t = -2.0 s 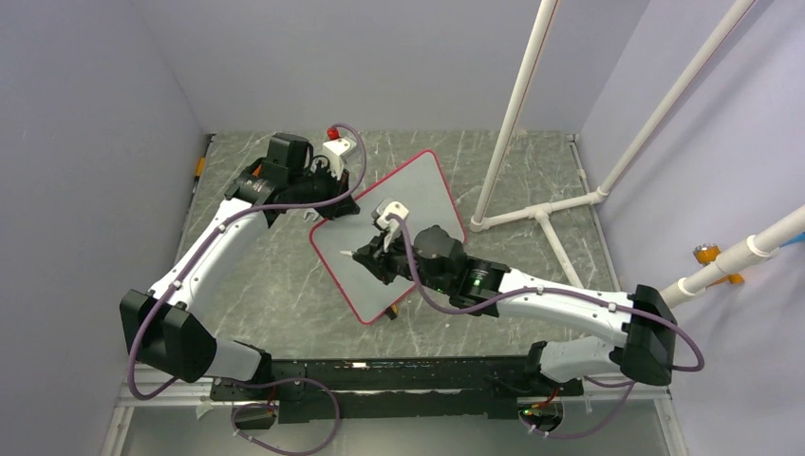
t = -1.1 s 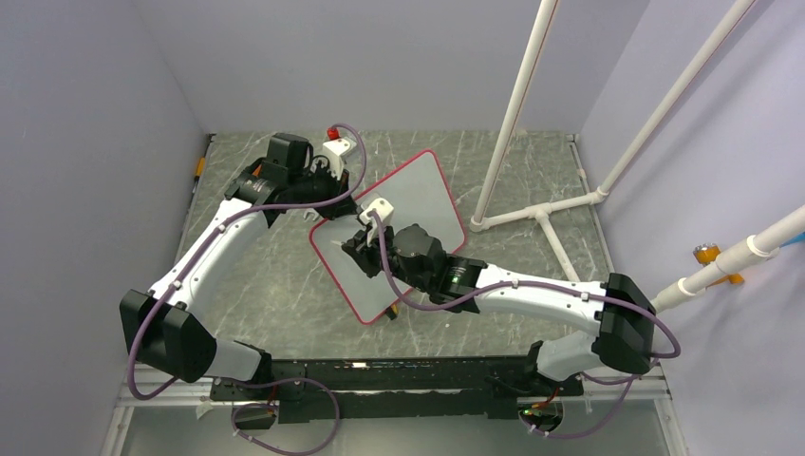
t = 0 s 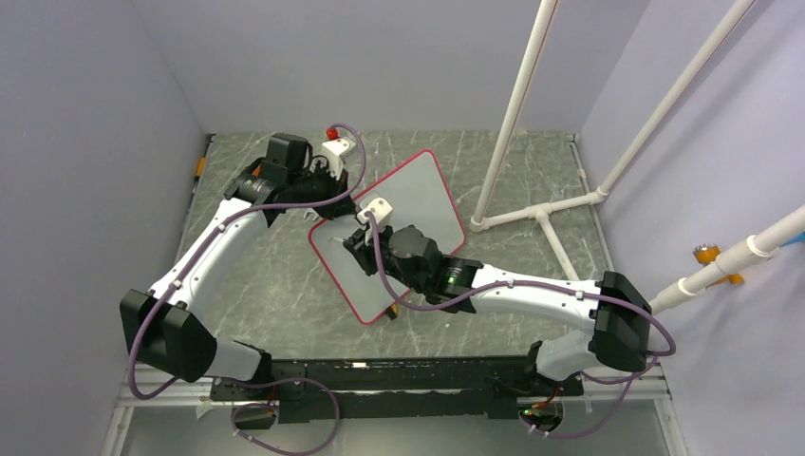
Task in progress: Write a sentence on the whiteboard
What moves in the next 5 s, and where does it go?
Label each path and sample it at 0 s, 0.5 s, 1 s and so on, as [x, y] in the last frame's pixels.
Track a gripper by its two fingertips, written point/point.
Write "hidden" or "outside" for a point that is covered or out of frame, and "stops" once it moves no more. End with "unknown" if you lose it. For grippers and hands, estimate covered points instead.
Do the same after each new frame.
white marker pen: [350, 247] [355, 237] [356, 238] [354, 240] [353, 241] [353, 242] [354, 246] [363, 255] [372, 254] [375, 248] [375, 243]
robot's right gripper: [346, 241]/[349, 238] [352, 230]/[355, 227] [357, 229]/[360, 226] [348, 237]/[351, 234] [346, 238]/[349, 235] [348, 236]/[351, 234] [349, 239]/[352, 237] [359, 252]/[361, 250] [367, 252]/[369, 249] [373, 244]/[376, 242] [370, 241]/[373, 238]

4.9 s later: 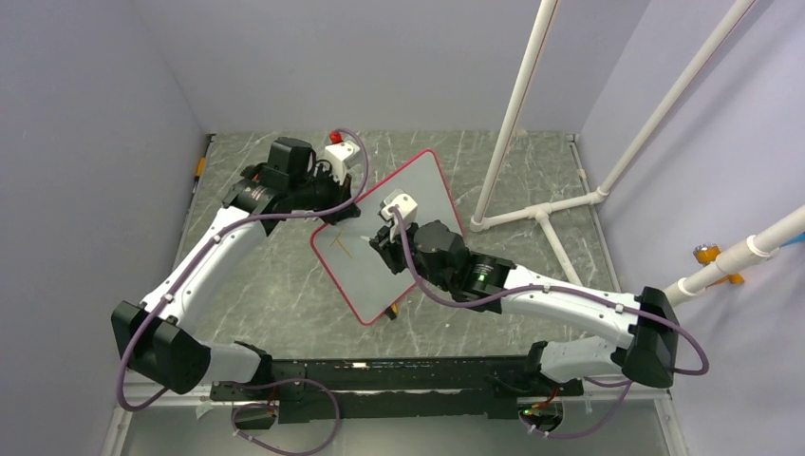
white marker pen: [376, 243] [370, 241] [368, 242] [369, 244] [371, 247] [366, 241] [382, 226] [380, 230] [378, 233] stops
robot's right gripper: [372, 240]/[375, 237] [365, 238]/[368, 235] [360, 239]/[363, 236] [363, 249]/[366, 247] [368, 243]/[371, 241] [362, 236]/[365, 233] [376, 222]/[380, 220] [377, 226]/[380, 223] [373, 229]/[376, 226] [368, 230]/[371, 228] [368, 235]/[372, 232]

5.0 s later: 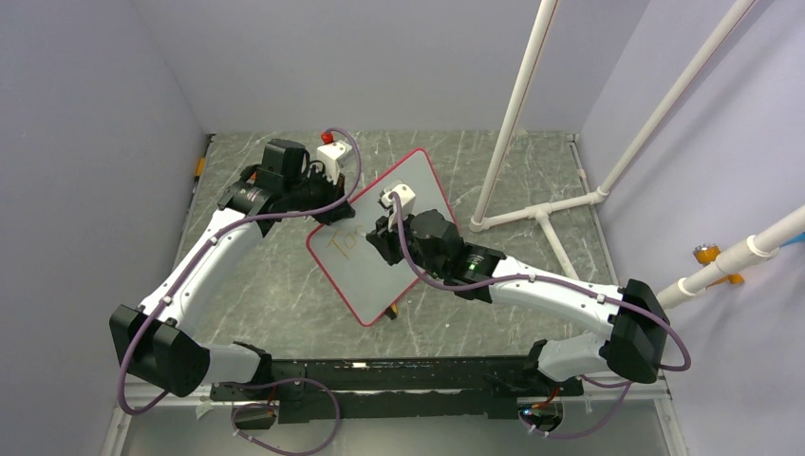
white marker pen: [374, 238] [375, 238] [373, 232] [372, 226] [372, 225] [377, 231] [386, 233] [390, 226] [387, 221] stops
robot's right gripper: [369, 235]/[372, 232] [372, 235]/[375, 233] [372, 228]/[375, 226] [367, 217]/[371, 214] [368, 218]/[371, 215] [374, 228]/[377, 226] [383, 229]/[386, 227] [388, 218]/[391, 216] [382, 216]/[385, 214] [377, 216]/[380, 214] [378, 224]/[381, 222]

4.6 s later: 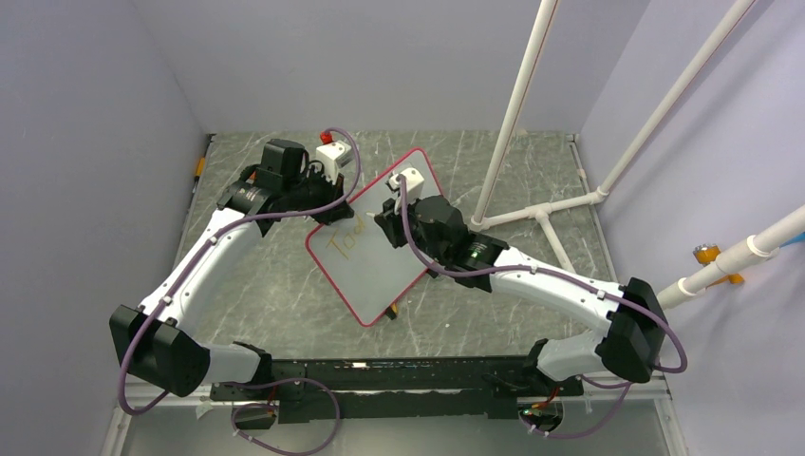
robot's right gripper: [376, 217]/[379, 215] [379, 224]/[382, 222] [384, 222]/[387, 220] [380, 214]/[383, 212] [381, 216]/[384, 214] [385, 221]/[388, 219] [392, 217]/[395, 215] [385, 208]/[389, 206] [385, 207]/[388, 206] [389, 214]/[392, 212] [391, 207]/[395, 205]

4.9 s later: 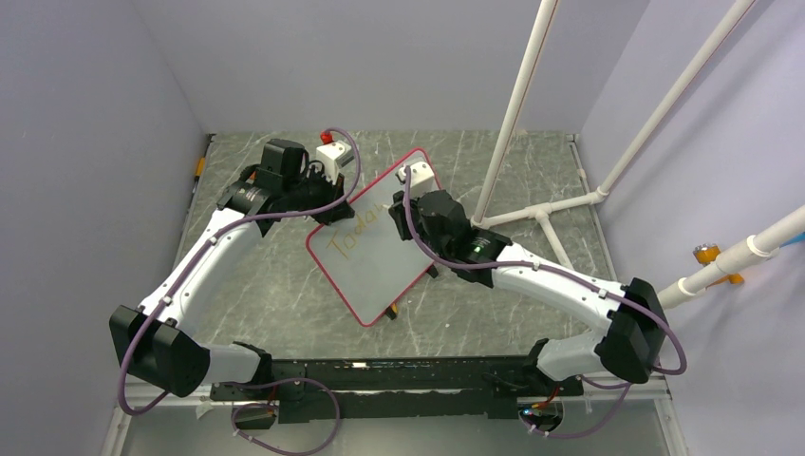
white marker pen: [395, 213] [390, 203] [395, 213] [400, 227] [395, 233] [397, 209] [415, 204] [429, 211] [430, 218] [420, 229] [399, 249]
robot's right gripper: [392, 208]/[395, 207] [387, 198]/[390, 196] [391, 209]/[395, 207] [396, 224]/[399, 222] [391, 230]/[394, 228] [395, 202]/[399, 200] [412, 200]/[415, 199] [426, 208]/[430, 207] [426, 216]/[430, 215] [422, 222]/[425, 221] [402, 239]/[405, 237]

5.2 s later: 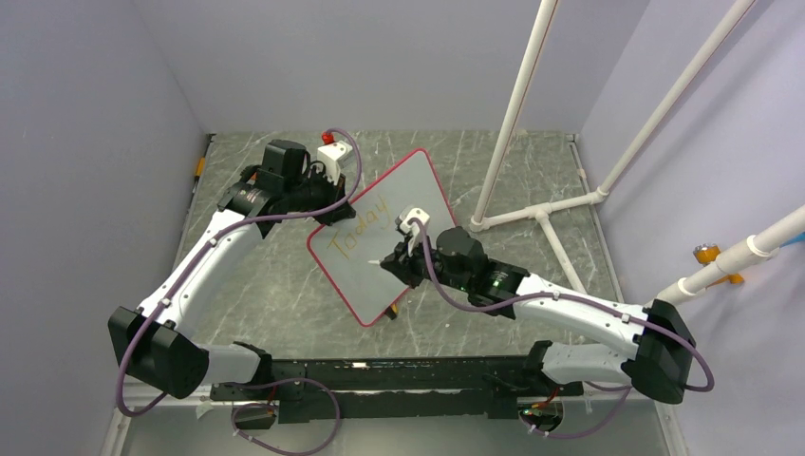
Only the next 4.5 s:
white marker pen: [387, 265] [375, 276] [362, 285] [359, 281] [356, 288] [354, 298] [351, 308] [352, 304] stops
robot's right gripper: [382, 262]/[384, 259] [363, 288]/[365, 284] [356, 283]/[358, 279] [352, 277]/[355, 274] [358, 299]/[360, 296] [359, 305]/[361, 301] [350, 295]/[353, 291] [352, 287]/[355, 284] [358, 290]/[360, 287] [362, 296]/[364, 293]

